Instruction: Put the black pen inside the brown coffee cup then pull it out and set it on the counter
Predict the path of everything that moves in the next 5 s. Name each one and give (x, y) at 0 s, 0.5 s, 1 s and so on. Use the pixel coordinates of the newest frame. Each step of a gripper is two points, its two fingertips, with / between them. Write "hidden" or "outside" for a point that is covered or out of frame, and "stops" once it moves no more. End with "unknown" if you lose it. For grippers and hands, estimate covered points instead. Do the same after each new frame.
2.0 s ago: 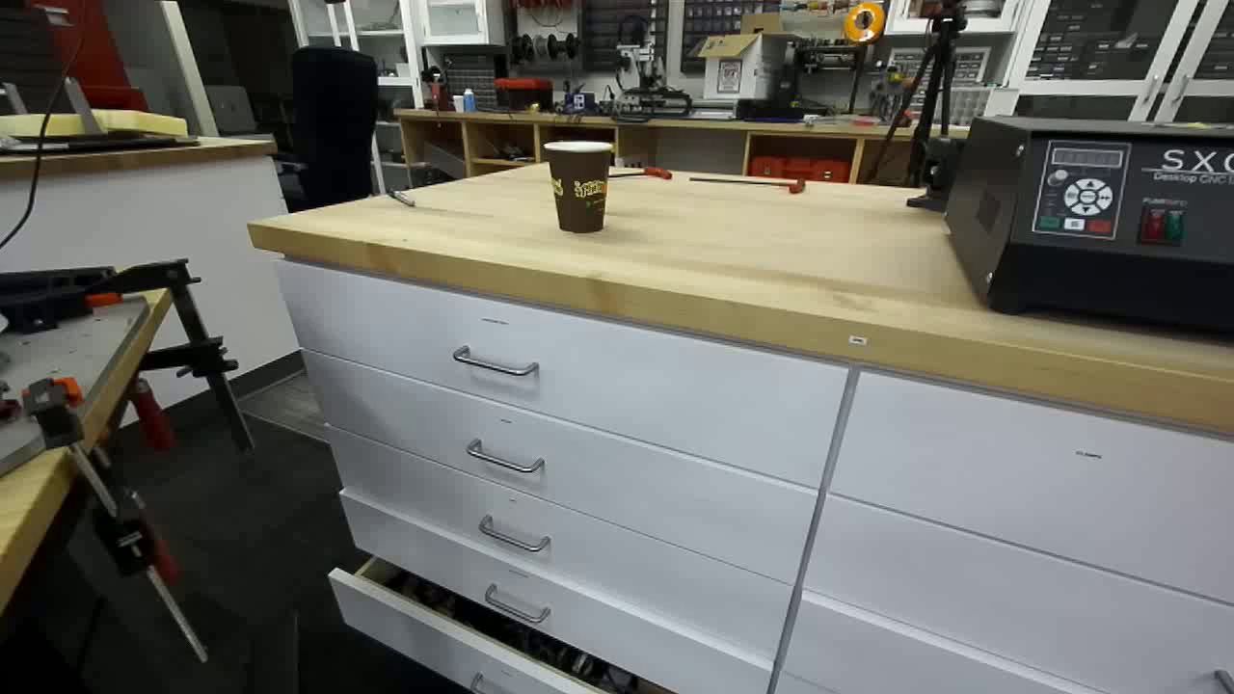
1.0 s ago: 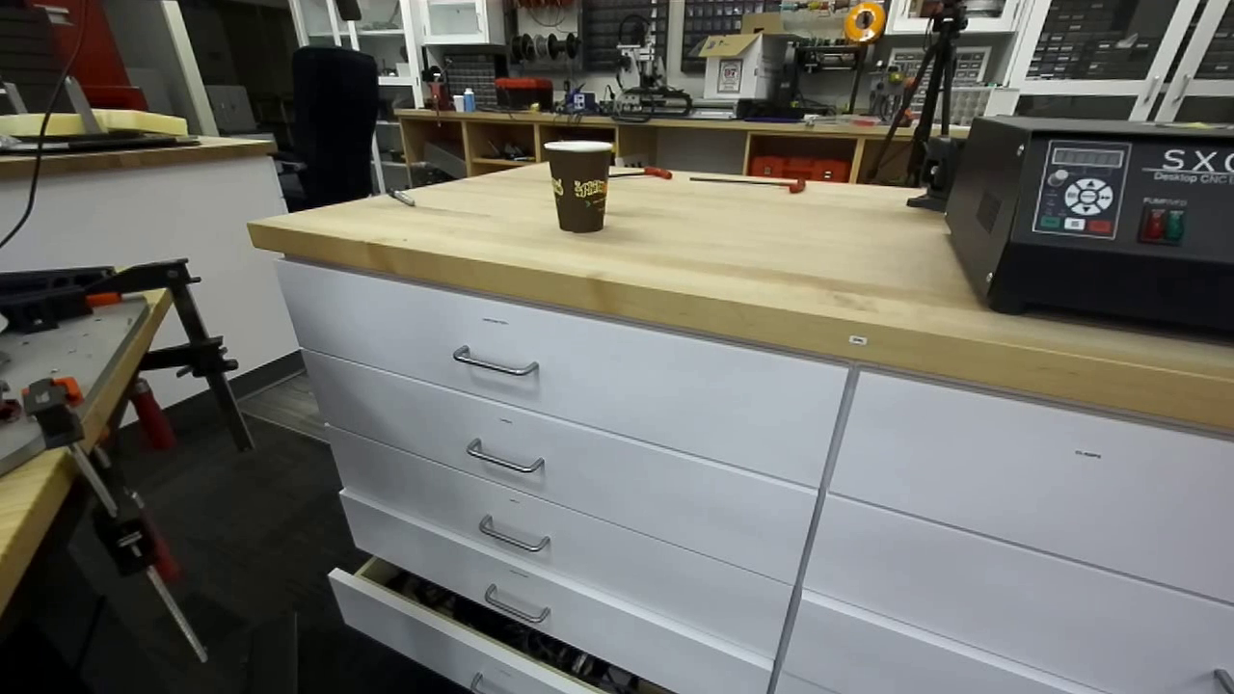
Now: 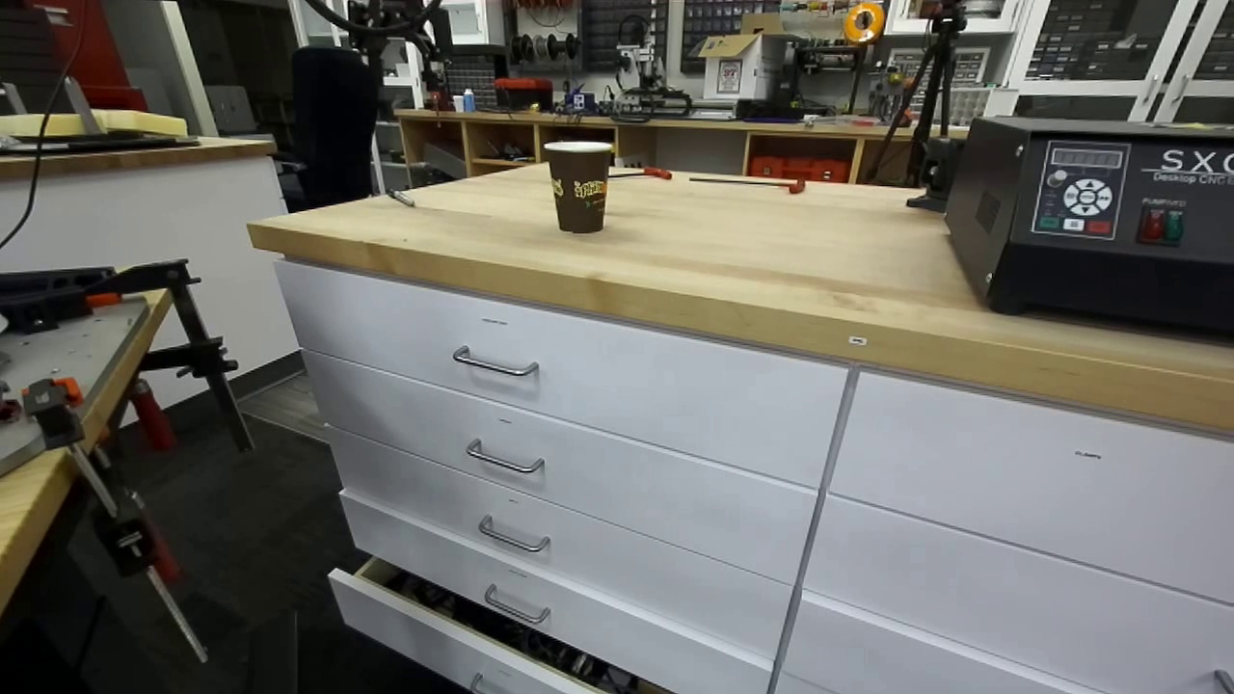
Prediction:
black pen with grey barrel: (399, 197) (399, 197) (399, 197) (399, 197) (399, 197) (399, 197) (399, 197) (399, 197) (403, 197) (409, 197) (430, 170)
black robot gripper: (341, 108)/(391, 100) (309, 158)/(361, 153) (296, 179)/(353, 175) (308, 184)/(372, 180) (344, 193)/(416, 189) (363, 189)/(431, 185) (375, 173)/(442, 171) (384, 187)/(447, 183) (393, 195)/(442, 193) (404, 200)/(427, 199) (424, 174)/(435, 173)

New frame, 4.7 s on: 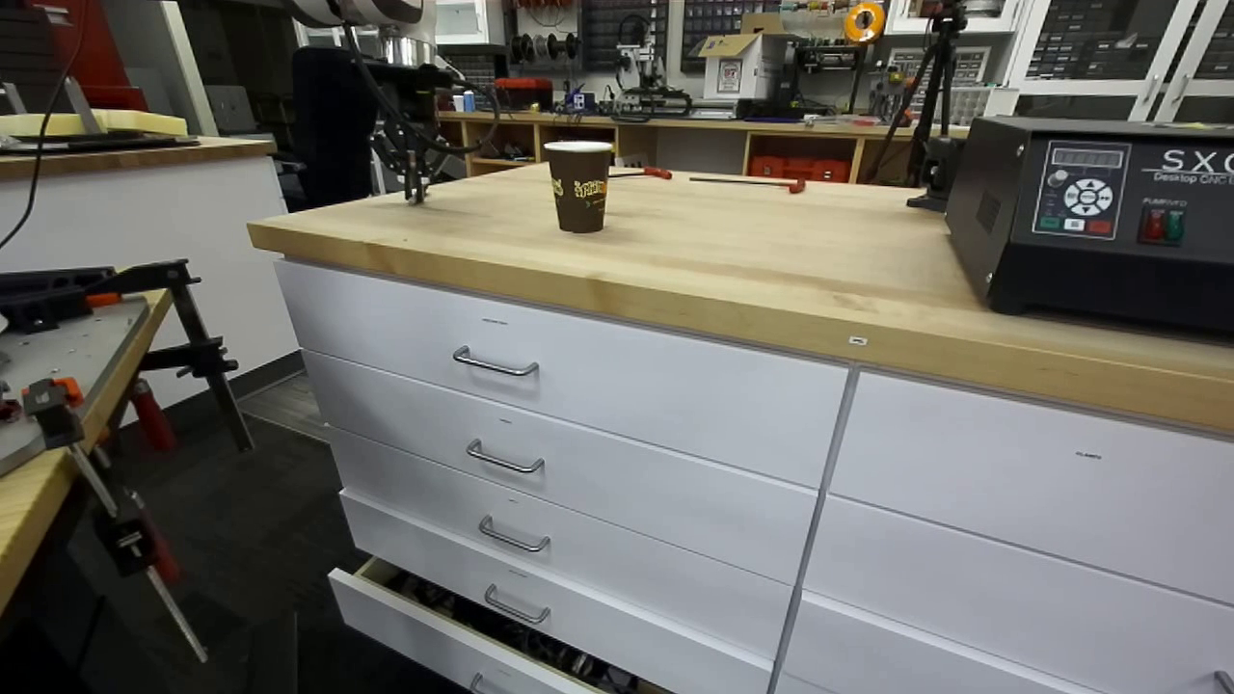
black pen with grey barrel: (413, 197) (446, 147) (479, 97) (520, 62) (531, 21) (512, 43) (514, 81) (526, 114) (541, 138) (557, 155) (566, 164)
black robot gripper: (409, 202)/(420, 202) (438, 149)/(449, 148) (467, 95)/(477, 94) (503, 58)/(513, 56) (514, 17)/(523, 15) (495, 39)/(505, 36) (490, 73)/(500, 69) (494, 100)/(505, 94) (507, 116)/(519, 110) (529, 123)/(540, 119) (548, 111)/(562, 104)

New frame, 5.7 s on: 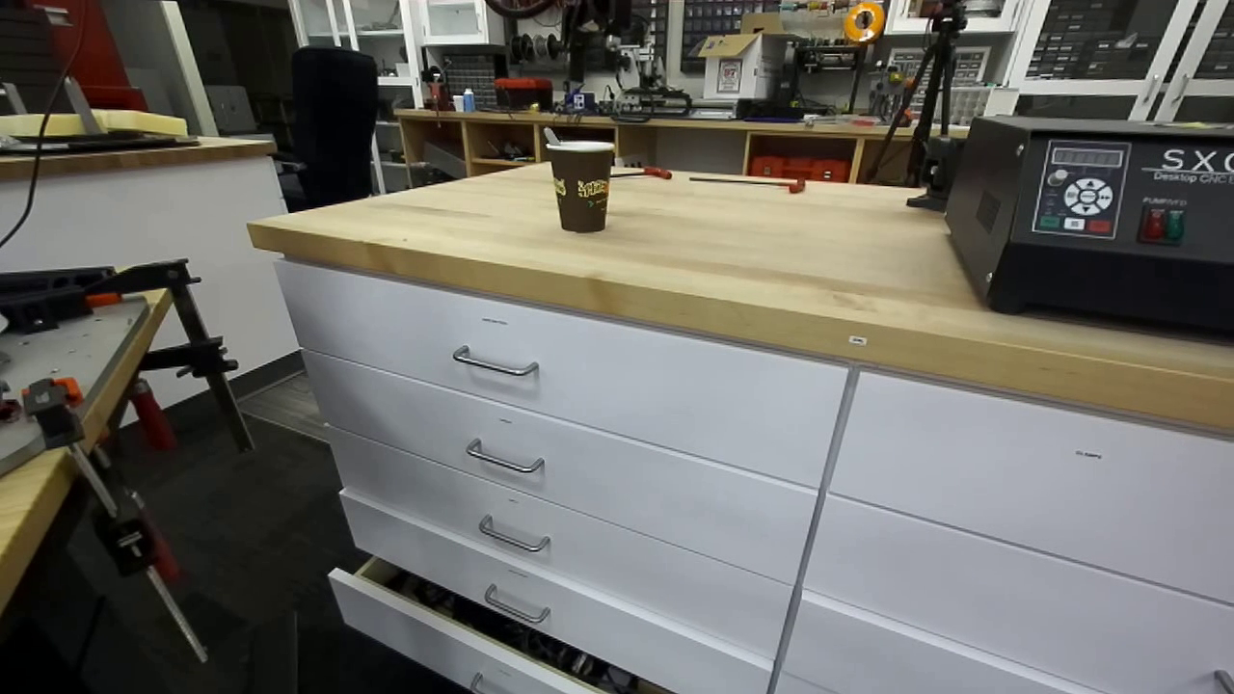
black robot gripper: (573, 83)/(592, 69) (582, 73)/(615, 63) (548, 35)/(590, 29) (475, 93)/(509, 85) (475, 112)/(509, 103) (484, 124)/(518, 115) (501, 128)/(533, 119) (518, 131)/(548, 123) (530, 133)/(556, 126) (533, 133)/(554, 128) (540, 134)/(554, 129)

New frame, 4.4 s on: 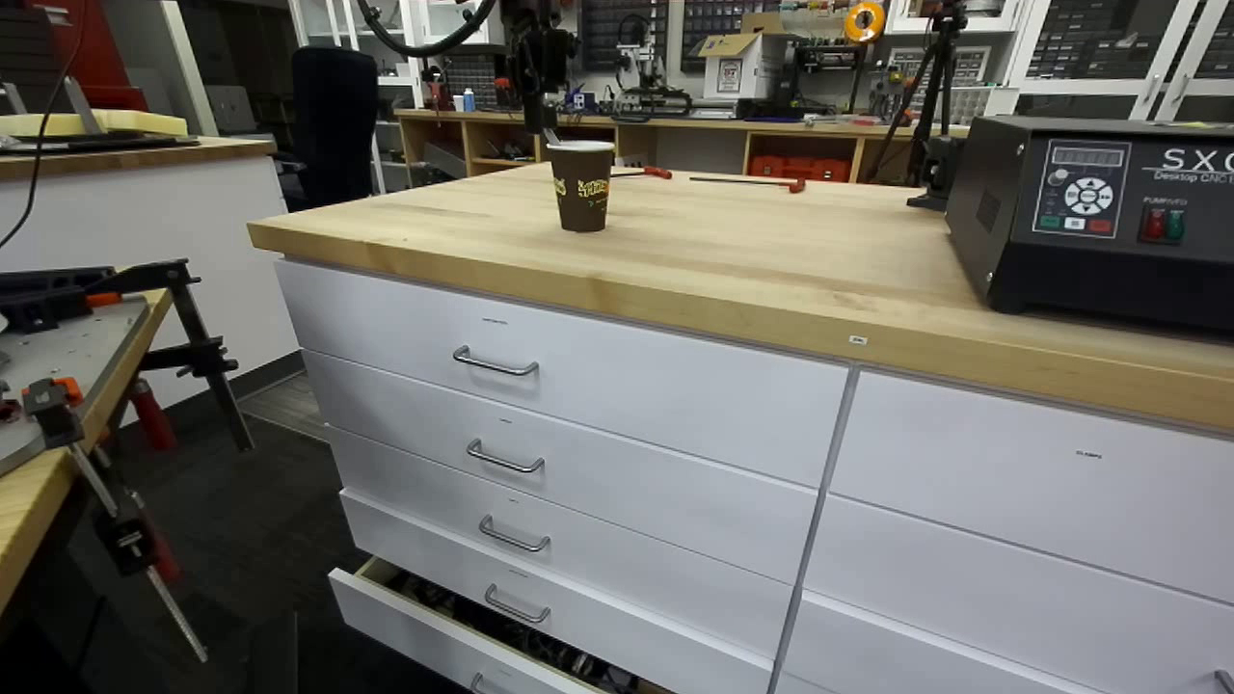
black pen with grey barrel: (573, 172) (576, 172) (580, 172) (582, 170) (584, 169) (586, 168) (590, 164) (583, 120) (535, 138) (484, 161) (434, 183)
black robot gripper: (532, 133)/(553, 127) (539, 134)/(554, 129) (545, 135)/(555, 131) (547, 137)/(558, 133) (549, 139)/(561, 135) (551, 141)/(565, 137) (557, 131)/(571, 127) (550, 88)/(562, 84) (506, 71)/(527, 69) (459, 57)/(491, 56) (413, 42)/(455, 42)

